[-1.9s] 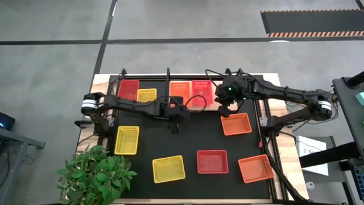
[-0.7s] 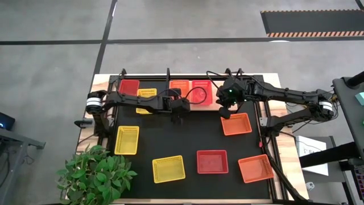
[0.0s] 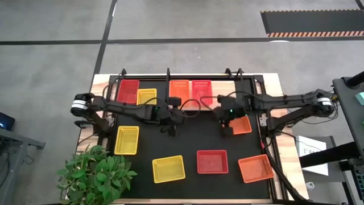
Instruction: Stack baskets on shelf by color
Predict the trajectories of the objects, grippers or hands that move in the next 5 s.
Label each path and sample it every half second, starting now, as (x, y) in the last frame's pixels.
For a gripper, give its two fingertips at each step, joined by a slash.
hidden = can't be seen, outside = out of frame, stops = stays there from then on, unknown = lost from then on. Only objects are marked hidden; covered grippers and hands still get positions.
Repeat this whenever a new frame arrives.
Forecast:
red plastic basket: (212, 162) (212, 162) (212, 162) (212, 161) (209, 156) (206, 126) (204, 92) (205, 87) (203, 87) stops
left gripper: (178, 125)/(179, 115) (180, 129)/(182, 117) (182, 129)/(184, 117) (183, 129)/(185, 117) (183, 129)/(185, 117) (180, 121)/(182, 115) (173, 117)/(174, 113) (169, 114)/(171, 111) (169, 114)/(171, 110) (168, 112)/(169, 109) (167, 112)/(168, 108)
right gripper: (217, 119)/(215, 111) (214, 141)/(213, 125) (222, 161)/(216, 149) (222, 161)/(219, 156) (219, 158)/(217, 155) (213, 133)/(212, 130) (210, 100)/(210, 97) (210, 95)/(210, 92) (209, 96)/(209, 93) stops

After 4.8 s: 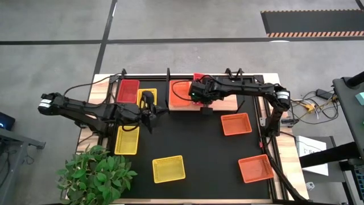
yellow plastic basket: (146, 101) (146, 101) (146, 101) (146, 101) (146, 101) (146, 101) (146, 101) (147, 101) (151, 106) (159, 117) (168, 124)
left gripper: (167, 112)/(168, 108) (167, 112)/(168, 109) (167, 113)/(167, 109) (161, 115)/(160, 109) (156, 116)/(156, 108) (156, 115)/(156, 107) (155, 113)/(156, 105) (155, 110)/(156, 107) (157, 113)/(157, 110) (158, 124)/(159, 122) (161, 131)/(162, 129)
right gripper: (209, 97)/(209, 94) (208, 99)/(208, 93) (208, 101)/(208, 93) (206, 105)/(206, 98) (204, 108)/(204, 103) (204, 108)/(205, 104) (205, 108)/(205, 105) (205, 108)/(205, 105) (205, 109)/(205, 105) (205, 112)/(206, 108) (210, 122)/(210, 117)

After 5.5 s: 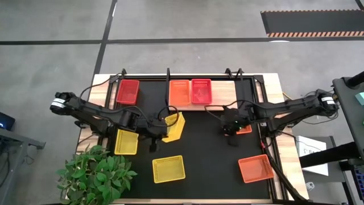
yellow plastic basket: (172, 126) (174, 126) (176, 125) (176, 125) (176, 125) (176, 125) (175, 126) (179, 124) (206, 101) (222, 91) (225, 90)
left gripper: (166, 133)/(166, 131) (168, 134)/(168, 131) (170, 135)/(171, 132) (170, 138)/(172, 132) (168, 141)/(172, 132) (163, 139)/(166, 130) (159, 134)/(161, 125) (159, 133)/(161, 125) (161, 132)/(162, 125) stops
right gripper: (217, 132)/(217, 124) (215, 133)/(215, 126) (213, 134)/(214, 129) (207, 135)/(208, 132) (197, 136)/(198, 132) (183, 135)/(183, 127) (181, 133)/(181, 130) (186, 131)/(186, 128) (213, 109)/(213, 106) (229, 99)/(229, 96) (232, 98)/(232, 95)

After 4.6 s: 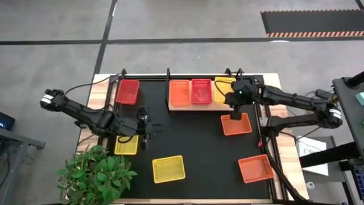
left gripper: (162, 131)/(163, 125) (162, 131)/(163, 125) (163, 131)/(164, 124) (163, 130)/(164, 124) (163, 128)/(164, 122) (161, 122)/(160, 116) (151, 108)/(146, 102) (138, 101)/(131, 98) (142, 106)/(130, 102) (135, 104)/(133, 103) (133, 101)/(131, 100)
right gripper: (232, 97)/(232, 95) (232, 98)/(232, 95) (232, 99)/(231, 96) (232, 100)/(230, 96) (231, 102)/(228, 95) (223, 104)/(221, 97) (209, 109)/(208, 105) (208, 110)/(208, 104) stops

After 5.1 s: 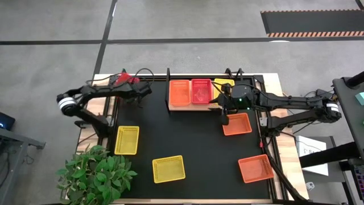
red plastic basket: (125, 86) (143, 93) (161, 100) (170, 113) (175, 130) (175, 133) (175, 133) (178, 128) (191, 114) (202, 92) (203, 88)
left gripper: (133, 100)/(131, 99) (144, 107)/(143, 105) (154, 114)/(155, 111) (160, 125)/(161, 122) (163, 140)/(164, 137) (164, 141)/(165, 139) (163, 143)/(165, 138) (162, 142)/(167, 131) (162, 134)/(165, 122) (163, 131)/(166, 120) (163, 131)/(166, 120)
right gripper: (209, 109)/(209, 102) (209, 114)/(207, 105) (209, 118)/(206, 109) (210, 120)/(203, 110) (212, 120)/(199, 109) (198, 132)/(188, 124) (190, 137)/(185, 133) (190, 135)/(188, 133) (201, 124)/(199, 122) (207, 105)/(206, 102) (207, 101)/(207, 98)

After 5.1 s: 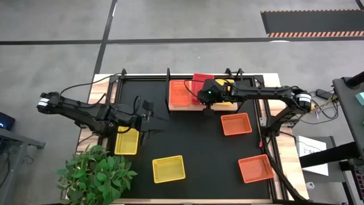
orange plastic basket: (236, 124) (236, 124) (236, 124) (236, 124) (236, 124) (236, 124) (236, 124) (236, 124) (236, 124) (234, 124) (218, 129)
left gripper: (163, 131)/(166, 120) (164, 131)/(166, 120) (165, 131)/(168, 120) (167, 132)/(169, 121) (168, 133)/(170, 122) (170, 135)/(171, 123) (171, 137)/(173, 126) (171, 136)/(173, 125) (169, 129)/(170, 118) stops
right gripper: (208, 100)/(207, 97) (208, 101)/(207, 97) (209, 102)/(207, 96) (209, 110)/(207, 103) (209, 119)/(206, 110) (210, 128)/(207, 118) (224, 136)/(219, 126) (228, 132)/(223, 124) (226, 130)/(220, 125) (222, 128)/(219, 126) (215, 140)/(213, 137)

